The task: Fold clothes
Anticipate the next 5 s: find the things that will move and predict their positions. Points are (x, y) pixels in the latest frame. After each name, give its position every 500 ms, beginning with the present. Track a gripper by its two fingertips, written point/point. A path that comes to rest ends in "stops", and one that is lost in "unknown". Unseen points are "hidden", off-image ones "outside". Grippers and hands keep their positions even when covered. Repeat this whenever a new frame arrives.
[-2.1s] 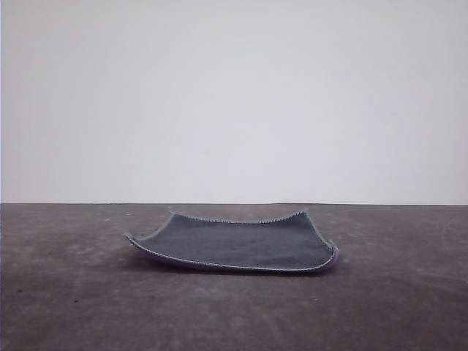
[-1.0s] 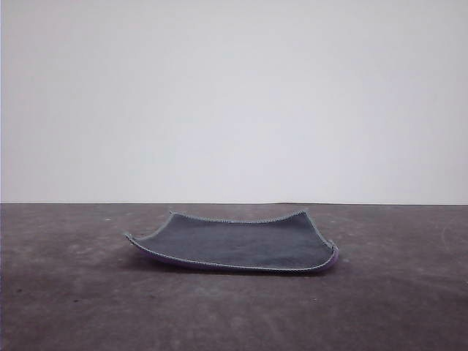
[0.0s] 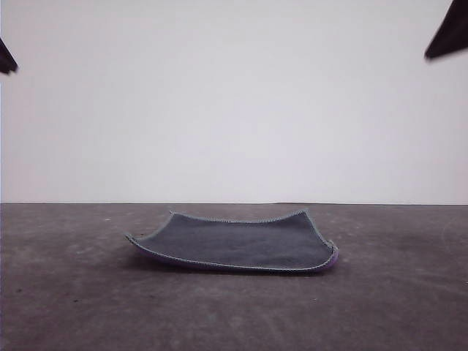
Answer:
purple and grey cloth: (233, 243) (233, 243) (233, 243) (233, 243) (233, 243) (233, 243) (233, 243) (233, 243) (234, 242) (235, 237) (236, 231)
robot's left gripper: (14, 61)/(15, 61) (39, 101)/(44, 98) (30, 107)/(55, 91) (90, 135)/(111, 115) (145, 164)/(163, 147) (159, 199)/(176, 185) (159, 208)/(178, 196) (166, 223)/(184, 212) (184, 217)/(187, 215) (193, 206)/(194, 206) (184, 195)/(184, 194)
robot's right gripper: (427, 51)/(427, 52) (412, 113)/(414, 114) (395, 107)/(438, 131) (358, 114)/(395, 138) (327, 164)/(360, 185) (291, 176)/(319, 196) (286, 191)/(313, 211) (279, 202)/(304, 220) (284, 217)/(288, 219) (283, 212)/(283, 212) (285, 189)/(285, 189)

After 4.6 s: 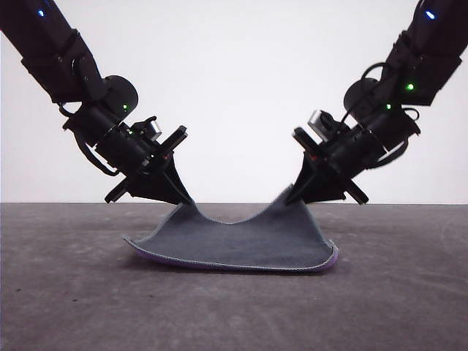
purple and grey cloth: (235, 237) (236, 229) (236, 223) (236, 221) (235, 224) (231, 246) (230, 250) (230, 250) (230, 250) (230, 250) (224, 247)
robot's left gripper: (193, 204)/(193, 204) (182, 194)/(183, 194) (169, 188)/(170, 188) (159, 194)/(159, 194) (150, 199)/(158, 191) (141, 207)/(167, 183) (130, 136)/(154, 119) (63, 102)/(92, 92) (40, 103)/(71, 95) stops
robot's right gripper: (280, 204)/(280, 204) (288, 189)/(288, 189) (297, 200)/(297, 200) (308, 202)/(308, 202) (307, 197)/(315, 206) (296, 180)/(329, 216) (332, 110)/(362, 130) (405, 17)/(441, 31) (388, 107)/(428, 131) (328, 197)/(365, 230) (297, 220)/(326, 251)

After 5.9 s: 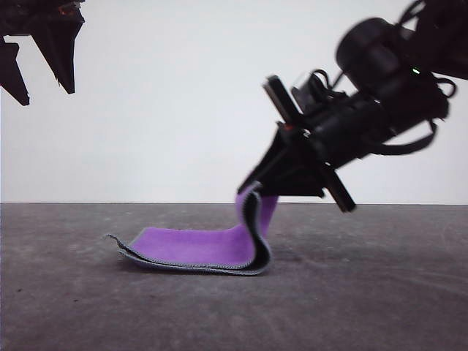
purple and grey cloth: (208, 241) (197, 231) (189, 233) (187, 233) stops
robot's left gripper: (39, 103)/(70, 95) (39, 103)/(70, 95) (39, 103)/(70, 95) (39, 103)/(70, 95) (36, 89)/(67, 81) (19, 47)/(50, 37) outside/(15, 57) outside outside outside outside
robot's right gripper: (236, 191)/(236, 191) (184, 194)/(184, 194) (157, 197)/(157, 197) (147, 181)/(165, 206) (186, 153)/(207, 188) (269, 136)/(301, 153) (342, 79)/(378, 87) (430, 83)/(455, 86) (466, 61)/(466, 61) stops

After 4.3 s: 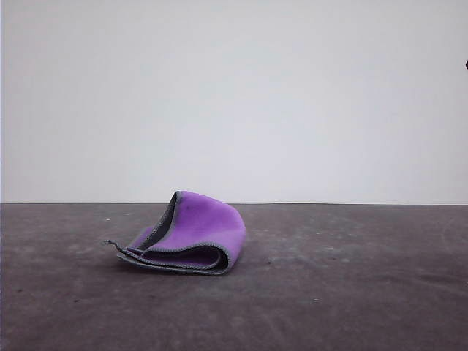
robot's right gripper: (466, 63)/(466, 63) (466, 63)/(466, 63) (465, 63)/(465, 63) (465, 63)/(465, 63) (465, 62)/(465, 62) (466, 61)/(466, 61) outside outside stops

